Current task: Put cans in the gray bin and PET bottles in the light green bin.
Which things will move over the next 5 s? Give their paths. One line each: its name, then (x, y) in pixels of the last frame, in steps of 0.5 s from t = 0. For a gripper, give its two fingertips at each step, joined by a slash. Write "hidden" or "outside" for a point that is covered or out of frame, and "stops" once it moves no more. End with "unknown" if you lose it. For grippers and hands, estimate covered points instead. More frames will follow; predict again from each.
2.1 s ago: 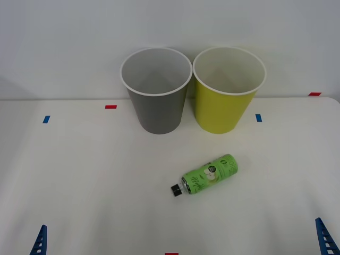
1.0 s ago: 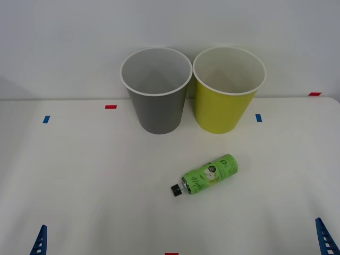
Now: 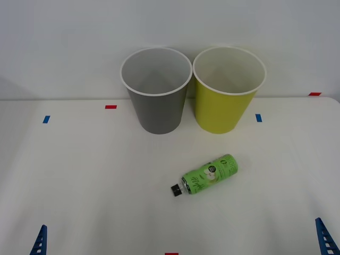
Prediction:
robot's right gripper: (321, 221)/outside (321, 221)/outside (312, 221)/outside (290, 208)/(332, 209) (271, 187)/(304, 193) (251, 167)/(278, 182) (240, 157)/(264, 180) (225, 156)/(244, 185) (219, 155)/(235, 187) (212, 155)/(228, 187) (210, 157)/(227, 187)

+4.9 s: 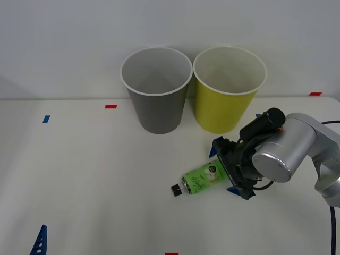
green-labeled PET bottle: (206, 175) (206, 175) (210, 177) (224, 171) (245, 159) (265, 141) (280, 135) (278, 125) (272, 82) (268, 34) (260, 11)
robot's right gripper: (211, 156)/(227, 186) (210, 159)/(224, 182) (218, 168)/(220, 172) (225, 158)/(228, 161) (246, 140)/(250, 142) (265, 121)/(270, 122) (279, 116)/(284, 116) (278, 106)/(284, 107) (268, 62)/(274, 63) outside outside

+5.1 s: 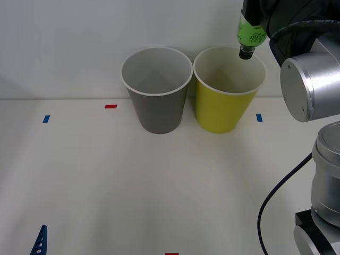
green-labeled PET bottle: (259, 10) (250, 13) (243, 18) (239, 24) (226, 59) (218, 96) (222, 98) (226, 100) (229, 99) (231, 97) (228, 99)
robot's right gripper: outside outside outside outside outside outside (261, 23)/(316, 17) (279, 61)/(335, 53) (278, 93)/(332, 82) (288, 134)/(339, 125) (311, 152)/outside

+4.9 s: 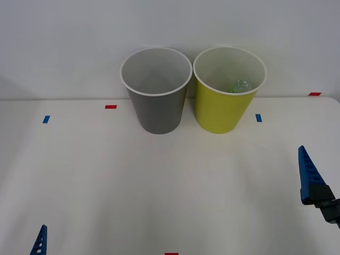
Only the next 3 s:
green-labeled PET bottle: (229, 98) (224, 100) (221, 100) (220, 99) (221, 100) (223, 100) (226, 100)
robot's right gripper: (306, 149)/outside (321, 156)/outside (331, 194)/outside (327, 228)/outside stops

